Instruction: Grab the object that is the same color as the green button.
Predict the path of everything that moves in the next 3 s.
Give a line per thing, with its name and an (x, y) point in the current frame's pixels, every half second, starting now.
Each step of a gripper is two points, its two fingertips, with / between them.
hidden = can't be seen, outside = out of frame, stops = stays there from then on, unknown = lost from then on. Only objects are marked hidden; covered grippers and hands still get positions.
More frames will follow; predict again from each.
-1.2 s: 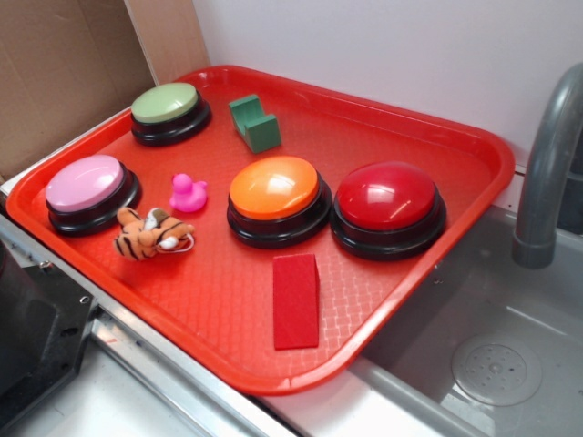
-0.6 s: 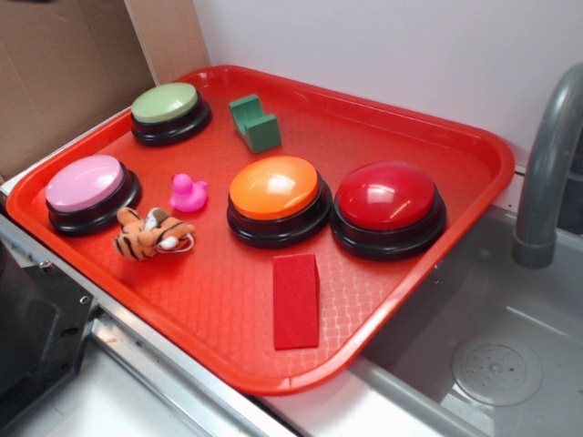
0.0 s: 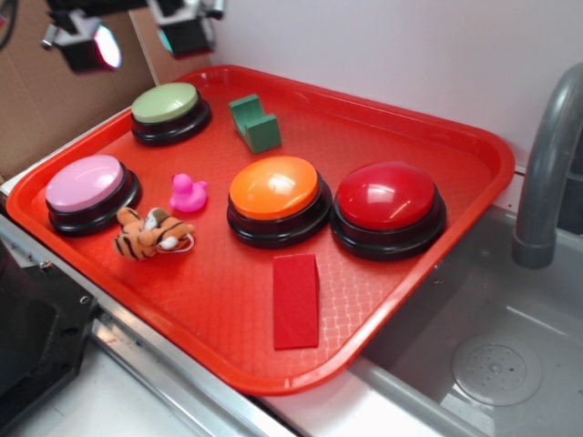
green arch block: (254, 124) (254, 124) (254, 124) (254, 124) (256, 122) (224, 110) (179, 18)
robot's right gripper: (121, 68)/(197, 52) (183, 122)/(250, 106) (222, 128)/(281, 105) (245, 145)/(303, 123) (246, 149)/(292, 135) (217, 140)/(261, 136) (183, 39)/(217, 44)

